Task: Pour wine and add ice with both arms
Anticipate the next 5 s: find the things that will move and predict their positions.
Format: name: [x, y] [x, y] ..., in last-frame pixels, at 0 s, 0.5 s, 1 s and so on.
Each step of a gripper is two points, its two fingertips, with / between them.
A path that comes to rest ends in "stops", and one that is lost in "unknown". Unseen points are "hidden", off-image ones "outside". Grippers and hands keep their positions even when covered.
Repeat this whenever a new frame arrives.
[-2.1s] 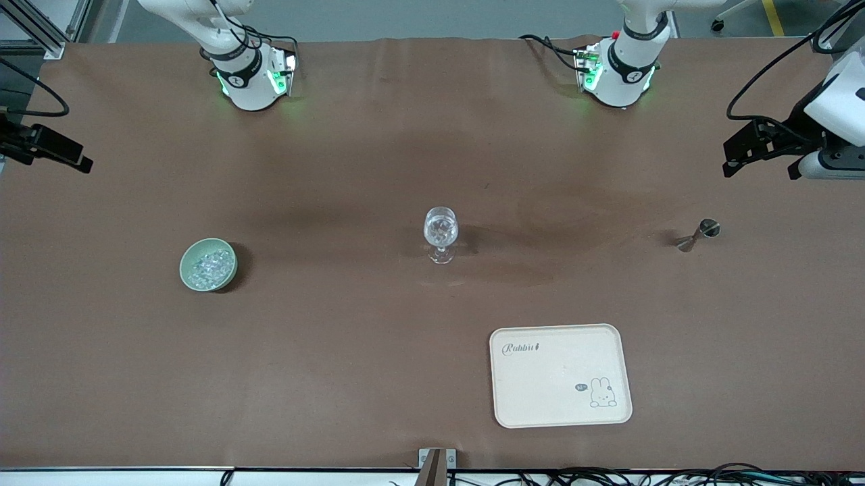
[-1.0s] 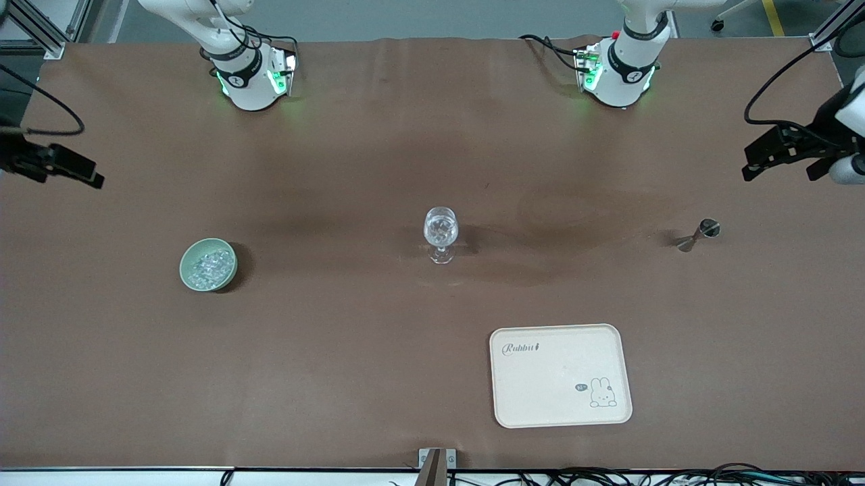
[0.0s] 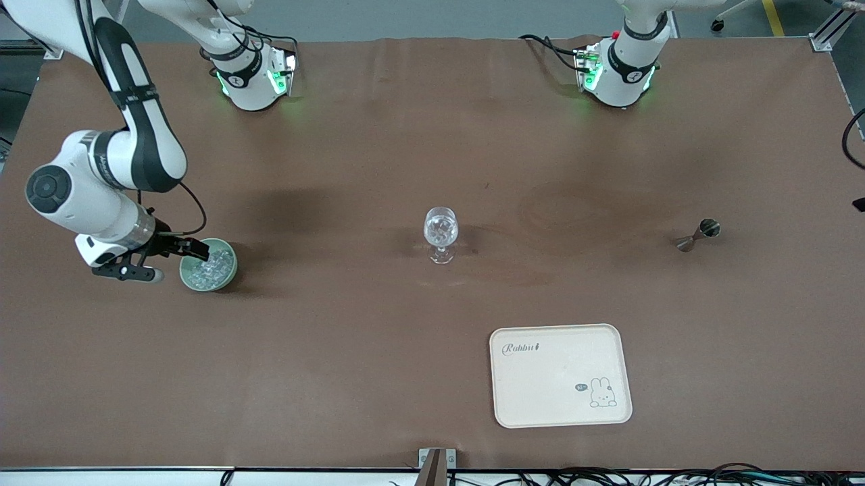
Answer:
robot's left gripper: [856, 208]/outside [807, 236]/[806, 201] [779, 244]/[770, 209] [761, 238]/[752, 204] [723, 245]/[711, 214] [698, 253]/[687, 226] [696, 251]/[685, 228] [697, 250]/[687, 230] [696, 248]/[689, 233] [693, 243]/[690, 235] [697, 237]/[694, 230]
robot's right gripper: [168, 253]/[204, 257] [183, 262]/[210, 265] [189, 264]/[212, 266] [195, 264]/[212, 266] [197, 264]/[211, 265] [200, 263]/[209, 264] [191, 265]/[200, 266] [131, 259]/[142, 261] [65, 197]/[79, 199] [56, 171]/[70, 173] [58, 173]/[72, 174]

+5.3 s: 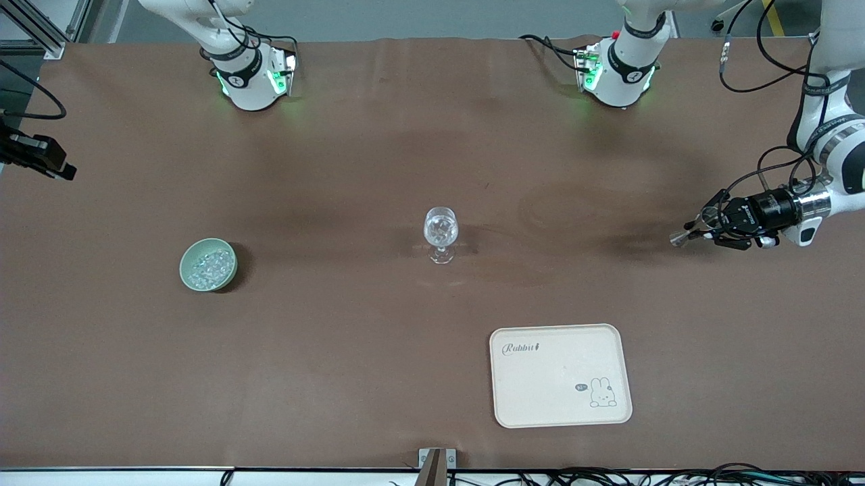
steel jigger: [691, 231] [654, 209] [599, 206] [537, 208] [500, 214] [482, 219] [471, 221] [465, 222] [459, 224] stops
robot's left gripper: [690, 236]/[686, 228] [650, 214]/[648, 204] [589, 210]/[588, 200] [522, 213]/[522, 204] [494, 225]/[494, 216] [482, 233]/[483, 224] [474, 232]/[476, 224] [465, 236]/[467, 227] [466, 238]/[469, 229] stops

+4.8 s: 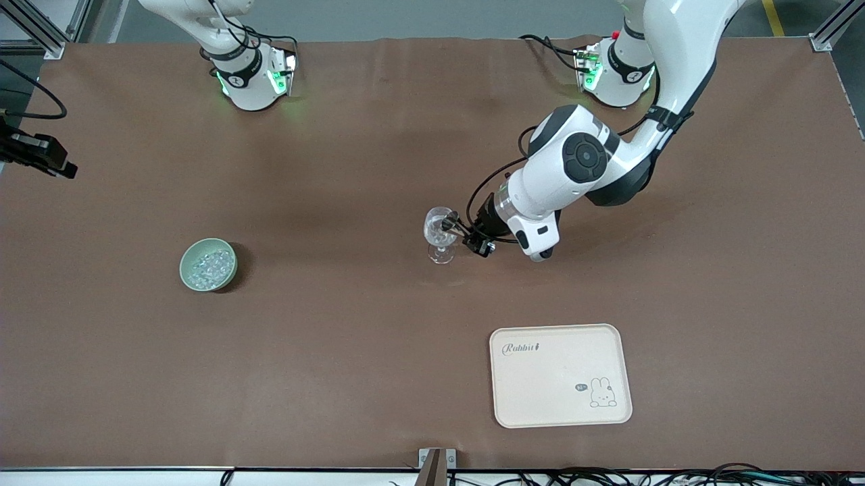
steel jigger: [457, 227] [458, 224] [459, 221] [459, 217] [527, 245] [586, 305] [589, 353] [594, 371] [596, 381] [599, 374] [600, 371]
robot's left gripper: [466, 242]/[469, 234] [468, 242]/[470, 234] [467, 242]/[469, 234] [466, 231]/[469, 222] [529, 257]/[529, 247] [586, 315]/[583, 305] [583, 365]/[578, 356] [594, 386]/[588, 377] [592, 389]/[587, 381] [597, 381]/[592, 373] [601, 382]/[588, 362]
robot's right gripper: [60, 171]/[74, 173] [60, 171]/[74, 173] [60, 171]/[73, 173] [61, 171]/[75, 173] [150, 170]/[164, 172] [325, 169]/[338, 173] [409, 198]/[419, 202] [438, 206]/[448, 210] [434, 216]/[444, 220] stops

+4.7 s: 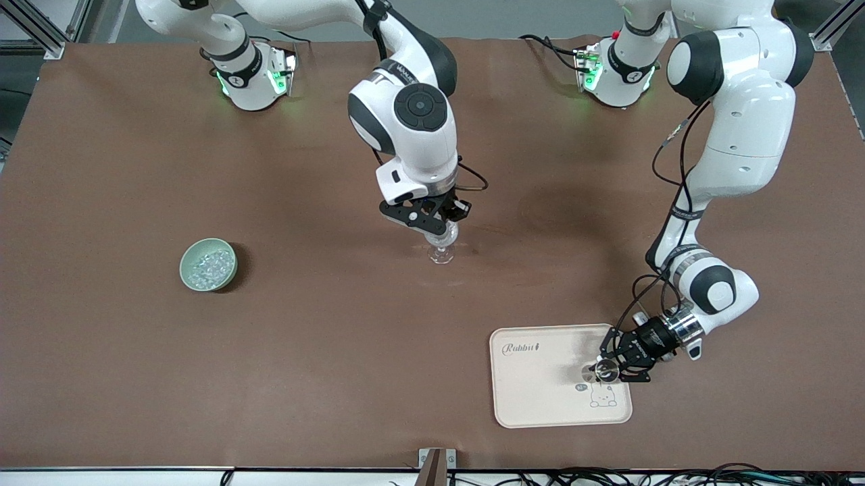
robot's left gripper: [597, 380]/[591, 372] [605, 382]/[587, 354] [626, 375]/[605, 339] [657, 355]/[647, 315] [701, 359]/[690, 320] [756, 352]/[750, 316] [736, 321]/[773, 298] [741, 284]/[788, 266] [783, 181]/[848, 179] [771, 127]/[835, 127] [749, 150]/[812, 153]
robot's right gripper: [434, 216]/[444, 220] [429, 213]/[448, 221] [390, 225]/[429, 242] [257, 235]/[303, 256] [115, 216]/[169, 231] [24, 168]/[84, 177] stops

